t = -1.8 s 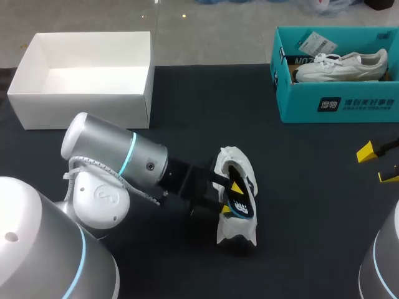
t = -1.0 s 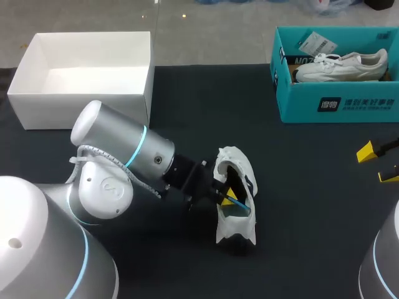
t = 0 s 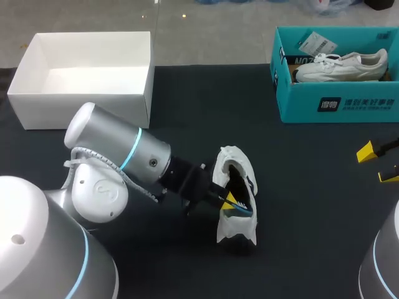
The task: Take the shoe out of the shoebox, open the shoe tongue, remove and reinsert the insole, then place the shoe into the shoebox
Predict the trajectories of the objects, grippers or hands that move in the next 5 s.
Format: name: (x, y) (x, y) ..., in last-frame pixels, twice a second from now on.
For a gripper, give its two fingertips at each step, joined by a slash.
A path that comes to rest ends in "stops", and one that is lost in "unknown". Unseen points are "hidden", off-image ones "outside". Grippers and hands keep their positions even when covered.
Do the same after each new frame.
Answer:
robot's left gripper: (235, 205)/(234, 206) (242, 205)/(241, 207) (238, 198)/(233, 208) (240, 210)/(240, 210) (241, 193)/(230, 214) (227, 192)/(225, 194) (233, 192)/(232, 192) (234, 199)/(233, 199) (235, 199)/(234, 199) (239, 211)/(239, 211) (238, 225)/(238, 225)

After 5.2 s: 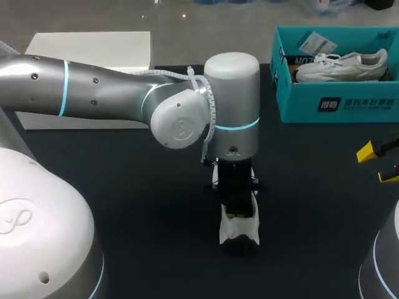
robot's left gripper: (237, 221)/(236, 221) (229, 216)/(228, 216) (237, 221)/(237, 221) (242, 222)/(241, 222) (242, 216)/(241, 216) (236, 219)/(236, 219) (233, 194)/(232, 194) (237, 191)/(234, 191) (250, 190)/(222, 193) (244, 171)/(211, 176) (231, 155)/(217, 157)

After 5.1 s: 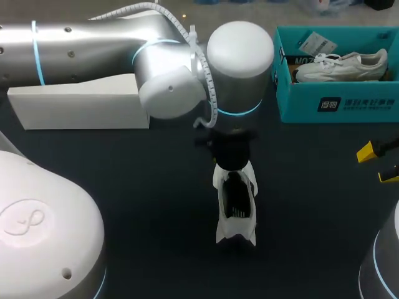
robot's left gripper: (228, 157)/(219, 158) (230, 180)/(230, 180) (231, 172)/(230, 172) (244, 184)/(244, 185) (237, 184)/(236, 184) (235, 184)/(235, 184) (243, 185)/(243, 185) (236, 201)/(236, 201) (229, 210)/(228, 220) (241, 209)/(237, 242) (242, 218)/(239, 250)

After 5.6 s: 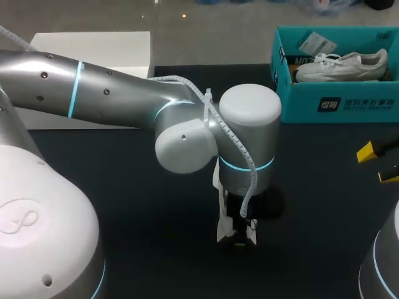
white sneaker with black logo: (236, 199) (231, 171) (224, 130) (225, 112) (216, 104) (169, 80) (113, 65) (70, 65) (69, 65) (51, 58) (33, 51)
robot's left gripper: (240, 232)/(240, 245) (235, 214)/(235, 219) (229, 165)/(229, 169) (233, 152)/(234, 157) (223, 140)/(223, 145) (159, 118)/(157, 123) (94, 101)/(92, 105) (55, 97)/(53, 101) (54, 97)/(52, 101) (9, 84)/(6, 87) outside

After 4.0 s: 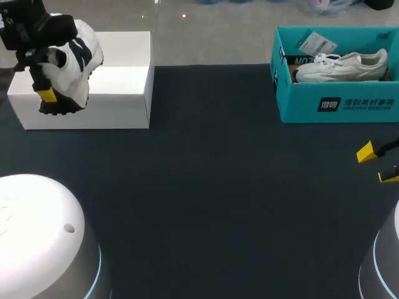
white sneaker with black logo: (69, 65) (51, 58) (33, 51) (15, 44) (15, 40) (15, 35) (17, 32) (23, 31) (34, 34) (47, 38) (47, 40)
robot's left gripper: (54, 97)/(52, 101) (9, 84)/(6, 87) outside outside outside outside outside outside outside outside outside

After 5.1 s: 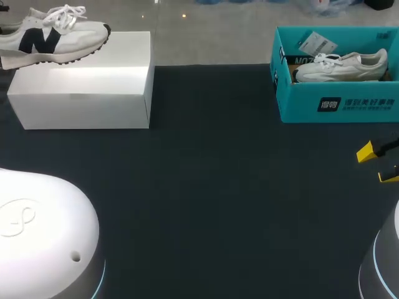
white sneaker with black logo: (47, 40) (57, 49) (68, 59) (75, 63) (80, 76) (85, 88) (87, 95) (88, 98) stops
robot's left gripper: outside (2, 48)/outside (20, 59)/(15, 58) (28, 61)/(23, 61) (33, 75)/(28, 75) (38, 88)/(34, 88) (40, 100)/(36, 100) (45, 105)/(40, 104) (51, 96)/(34, 96) (51, 60)/(21, 63) (48, 49)/(16, 55)
robot's right gripper: (359, 160)/(378, 177) (359, 160)/(378, 177) (359, 160)/(378, 177) (359, 160)/(378, 177) (359, 160)/(378, 177) (359, 160)/(378, 177) (359, 160)/(378, 177) (359, 160)/(378, 177) (359, 160)/(378, 177) (359, 160)/(378, 177) (363, 131)/(384, 146)

